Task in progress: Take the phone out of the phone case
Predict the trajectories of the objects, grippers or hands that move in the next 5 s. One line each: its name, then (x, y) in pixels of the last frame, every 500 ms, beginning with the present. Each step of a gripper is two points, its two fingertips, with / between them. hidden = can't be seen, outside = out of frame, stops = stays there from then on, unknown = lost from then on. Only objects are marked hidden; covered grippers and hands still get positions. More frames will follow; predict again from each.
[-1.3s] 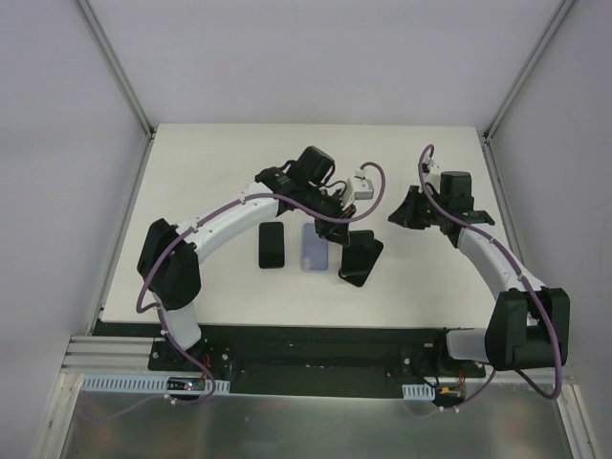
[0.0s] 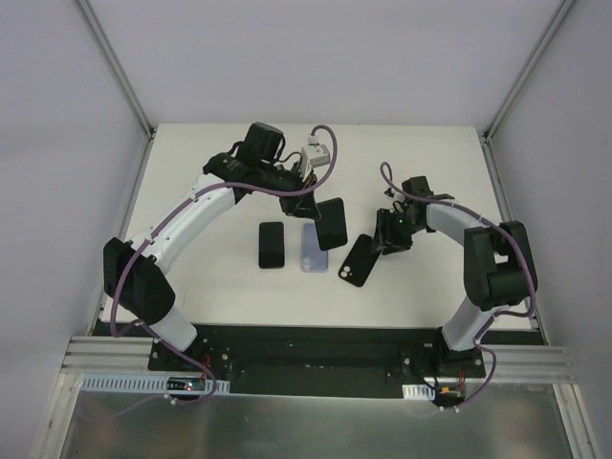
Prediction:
black phone: (331, 224) (330, 226) (330, 227) (326, 227) (266, 226) (253, 238) (240, 249) (231, 256) stops
left gripper: (320, 218)/(318, 219) (319, 218)/(317, 220) (318, 217)/(316, 219) (315, 217)/(312, 219) (256, 216)/(253, 217) (243, 226)/(240, 228) (230, 236)/(227, 238) (223, 241)/(220, 243) (224, 240)/(221, 242) (226, 232)/(214, 232) (219, 215)/(209, 217)
right gripper: (371, 251)/(382, 254) (363, 246)/(373, 250) (355, 242)/(363, 245) (347, 237)/(353, 241) (349, 243)/(355, 247) (348, 245)/(353, 249) (348, 247)/(352, 251) (347, 248)/(351, 252) (347, 248)/(351, 252) (348, 247)/(352, 252) (363, 235)/(374, 243)

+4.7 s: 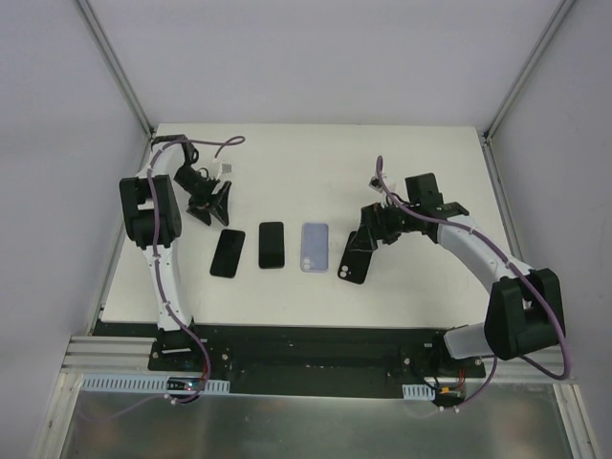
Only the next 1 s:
left gripper: (228, 226)/(209, 226) (211, 205)/(209, 209) (212, 210)/(204, 225)
right gripper: (349, 247)/(353, 251) (376, 225)/(392, 235) (388, 221)/(400, 236)

